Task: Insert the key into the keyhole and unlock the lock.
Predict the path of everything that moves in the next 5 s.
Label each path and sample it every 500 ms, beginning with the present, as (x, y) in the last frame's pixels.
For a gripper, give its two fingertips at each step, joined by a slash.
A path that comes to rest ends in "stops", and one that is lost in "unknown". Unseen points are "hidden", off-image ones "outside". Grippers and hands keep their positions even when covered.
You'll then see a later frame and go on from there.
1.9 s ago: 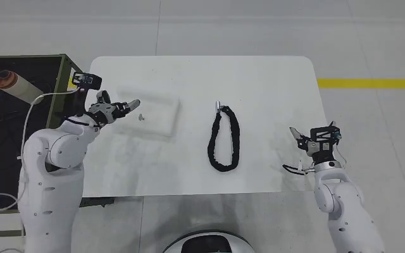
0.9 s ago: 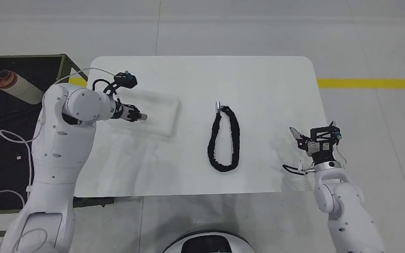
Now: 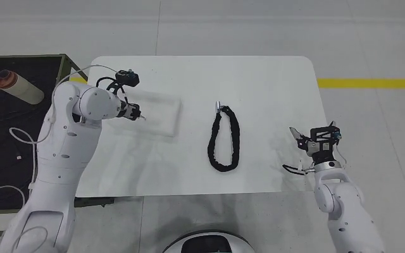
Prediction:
small silver key: (142, 117) (139, 105) (142, 98) stops
black chain lock with silver cylinder: (224, 137) (224, 137) (224, 137) (224, 137) (224, 137) (224, 137) (224, 137) (224, 137) (224, 136) (229, 130) (235, 117)
robot's left gripper: (139, 113)/(140, 113) (139, 99)/(139, 99) (134, 98)/(134, 97) stops
robot's right gripper: (289, 128)/(331, 123) (289, 128)/(331, 123) (289, 128)/(331, 123) (289, 128)/(331, 123) (224, 137)/(253, 121) (212, 133)/(242, 118) (192, 125)/(226, 119) (201, 123)/(226, 120) (215, 120)/(216, 120) (233, 106)/(234, 106) (238, 99)/(239, 99)

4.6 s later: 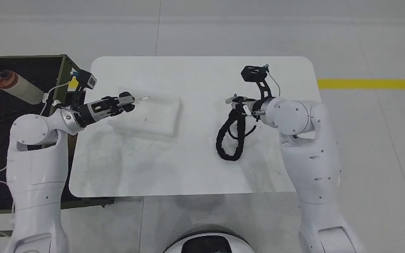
small silver key: (142, 99) (142, 99) (142, 99) (150, 105) (158, 112) (162, 116) (168, 115) (174, 116) stops
black chain lock with silver cylinder: (231, 129) (235, 114) (217, 118) (212, 123) (219, 118) (215, 130) (213, 123) (206, 131) (205, 130) stops
robot's left gripper: (134, 98)/(134, 97) (134, 98)/(134, 97) (134, 98)/(134, 97) (142, 105)/(142, 104) (154, 112)/(154, 111) (158, 116)/(158, 116) (162, 114)/(162, 114) (169, 115)/(169, 114) (169, 115)/(169, 115) (167, 113)/(167, 113) (166, 110)/(166, 110)
robot's right gripper: (233, 106)/(234, 106) (235, 93)/(236, 93) (220, 92)/(220, 92) (217, 104)/(217, 105) (216, 105)/(215, 106) (211, 111)/(210, 112) (208, 109)/(207, 109) (205, 112)/(204, 113) (202, 114)/(201, 114) (199, 115)/(198, 115) (200, 110)/(199, 110)

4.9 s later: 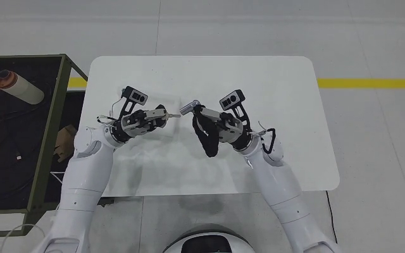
small silver key: (171, 116) (171, 113) (171, 109) (174, 109) (176, 108) (174, 107) (178, 112) (183, 116) (184, 120) stops
black chain lock with silver cylinder: (204, 128) (207, 126) (211, 124) (209, 126) (209, 129) (213, 130) (218, 130) (224, 130) (222, 131) (219, 132) (216, 131)
robot's left gripper: (167, 111)/(166, 111) (164, 109)/(164, 108) (166, 107)/(165, 107) (169, 109)/(168, 108) (171, 106)/(171, 106) (164, 104)/(164, 104) (174, 112)/(173, 112) (176, 114)/(176, 113) (175, 114)/(175, 114) (175, 121)/(175, 121) (176, 116)/(176, 116)
robot's right gripper: (199, 112)/(198, 112) (202, 109)/(201, 109) (209, 106)/(208, 107) (210, 108)/(209, 108) (204, 115)/(203, 115) (210, 122)/(210, 122) (229, 125)/(229, 124) (224, 117)/(225, 117) (224, 115)/(224, 115) (217, 121)/(217, 121) (207, 124)/(207, 124)

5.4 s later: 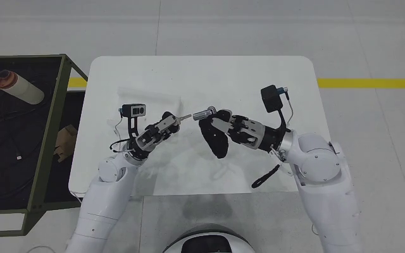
small silver key: (183, 118) (184, 119) (185, 120) (187, 125) (187, 126) (188, 125) (185, 123) (172, 114) stops
black chain lock with silver cylinder: (213, 131) (213, 132) (213, 133) (218, 134) (215, 136) (216, 136) (221, 138) (232, 145) (229, 151) stops
robot's left gripper: (175, 116)/(175, 116) (178, 119)/(178, 119) (179, 120)/(179, 120) (180, 124)/(180, 125) (181, 125)/(180, 126) (182, 127)/(182, 127) (178, 124)/(178, 124) (168, 118)/(168, 118) stops
robot's right gripper: (211, 121)/(211, 121) (210, 122)/(210, 122) (211, 122)/(212, 121) (215, 124)/(215, 123) (212, 125)/(212, 125) (212, 126)/(213, 126) (218, 123)/(218, 122) (228, 135)/(229, 134) (227, 148)/(228, 148) (221, 149)/(228, 145) (223, 149)/(230, 145)

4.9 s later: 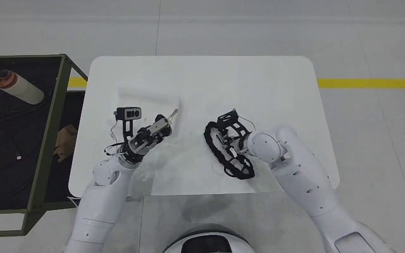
small silver key: (173, 115) (173, 115) (175, 116) (173, 119) (168, 123) (168, 126) (172, 130) (180, 134) stops
black chain lock with silver cylinder: (229, 151) (228, 148) (225, 142) (223, 127) (225, 122) (223, 132) (218, 139) (212, 141) stops
robot's left gripper: (167, 119)/(167, 119) (168, 119)/(167, 119) (170, 119)/(169, 119) (171, 120)/(170, 121) (163, 127)/(162, 127) (165, 130)/(164, 130) (167, 129)/(167, 129) (173, 133)/(173, 132) (176, 135)/(176, 135) (176, 135)/(176, 135) (176, 130)/(176, 130)
robot's right gripper: (222, 148)/(230, 144) (226, 140)/(226, 139) (224, 126)/(225, 125) (226, 105)/(227, 105) (230, 110)/(230, 110) (228, 113)/(228, 113) (218, 125)/(218, 125) (211, 129)/(211, 129) (209, 131)/(209, 131) (208, 133)/(208, 133) (209, 124)/(209, 124)

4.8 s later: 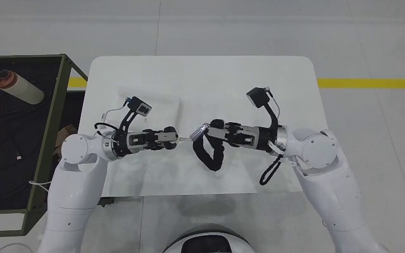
small silver key: (183, 139) (180, 128) (182, 126) (183, 125) (184, 125) (183, 123) (183, 121) stops
black chain lock with silver cylinder: (208, 145) (211, 136) (211, 134) (209, 135) (208, 135) (206, 134) (203, 133) stops
robot's left gripper: (178, 135)/(178, 135) (173, 123)/(173, 123) (177, 124)/(177, 124) (177, 123)/(177, 123) (178, 123)/(178, 123) (182, 125)/(181, 125) (179, 120)/(179, 120) (179, 117)/(179, 117) (180, 114)/(179, 114) (181, 115)/(181, 115) (182, 115)/(176, 114)
robot's right gripper: (206, 132)/(206, 131) (212, 121)/(212, 121) (211, 121)/(211, 121) (209, 121)/(209, 121) (207, 122)/(207, 121) (204, 122)/(205, 122) (201, 122)/(201, 121) (200, 119)/(201, 118) stops

